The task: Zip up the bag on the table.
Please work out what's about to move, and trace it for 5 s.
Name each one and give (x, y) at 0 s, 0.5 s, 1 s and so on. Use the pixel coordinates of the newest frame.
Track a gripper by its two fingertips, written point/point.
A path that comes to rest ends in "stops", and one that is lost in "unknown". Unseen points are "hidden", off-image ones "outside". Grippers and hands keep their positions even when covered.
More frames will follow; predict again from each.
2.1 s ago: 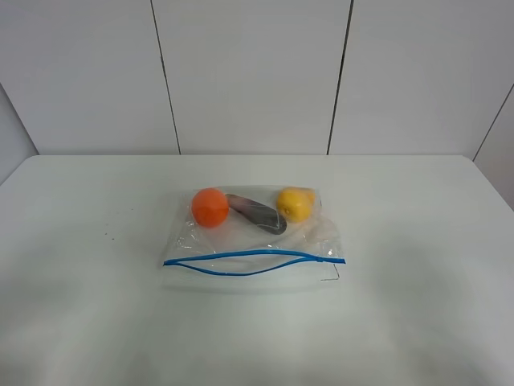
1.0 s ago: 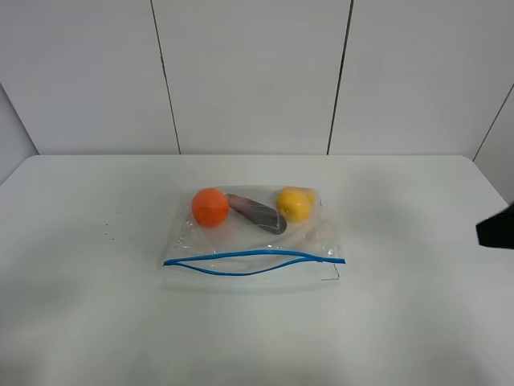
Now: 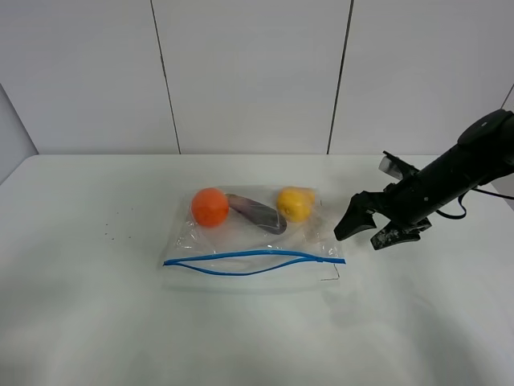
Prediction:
clear zip bag of produce with blue zipper: (254, 231) (254, 231) (254, 231) (253, 230) (252, 229) (248, 219) (243, 199) (243, 195) stops
right gripper: (337, 239)/(374, 248) (327, 235)/(350, 255) (315, 238)/(334, 255) (315, 247)/(324, 254) (318, 249)/(320, 252) (314, 234)/(316, 237) (308, 200)/(309, 205) (308, 192)/(310, 198) stops

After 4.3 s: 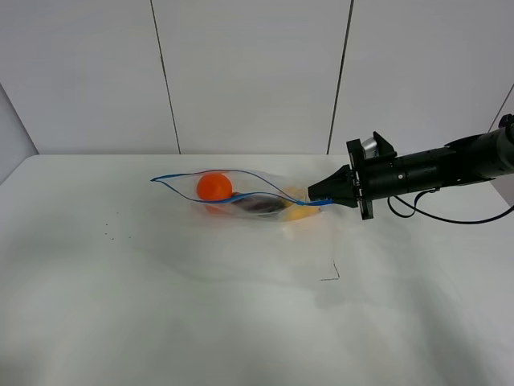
left gripper: outside outside outside (161, 165)/(138, 127) (269, 208)/(255, 164) (283, 211)/(271, 173) (296, 214)/(286, 181) (302, 210)/(296, 191) (301, 204)/(300, 197) stops

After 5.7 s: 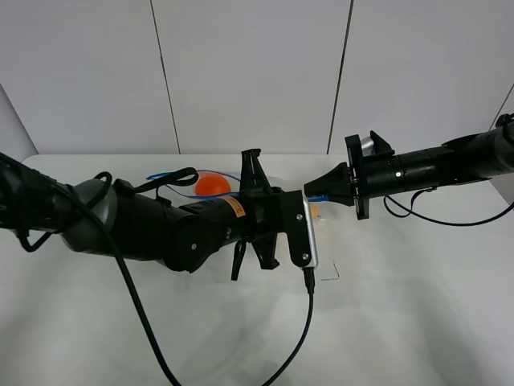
left gripper: (292, 199)/(291, 196) (252, 182)/(251, 178) (205, 160)/(204, 157) (176, 152)/(175, 148) (170, 150)/(169, 147) (165, 153)/(163, 147) (153, 164)/(151, 158) (141, 176)/(139, 169) (124, 193)/(112, 188) (99, 218)/(64, 219) (69, 248)/(27, 251)

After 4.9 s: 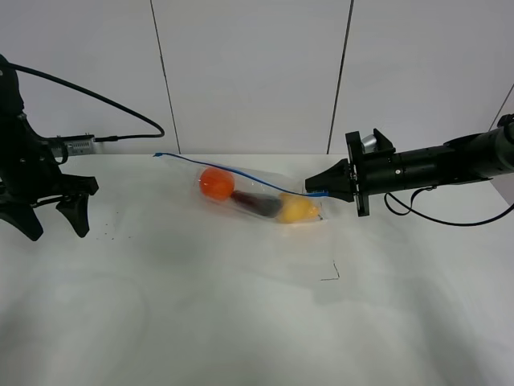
clear zip bag of produce with blue zipper: (247, 190) (247, 190) (247, 190) (247, 190) (247, 190) (246, 197) (244, 213) (242, 230) (240, 240) stops
left gripper: (83, 237)/(35, 240) (27, 284)/(1, 286) outside outside outside outside outside outside outside outside outside
right gripper: (305, 184)/(307, 190) (305, 184)/(307, 190) (305, 184)/(307, 190) (305, 184)/(307, 190) (305, 184)/(307, 190) (316, 185)/(324, 190) (340, 188)/(364, 191) (364, 191)/(404, 191) (397, 223)/(445, 224) (443, 300)/(488, 304) (471, 346)/(512, 352)

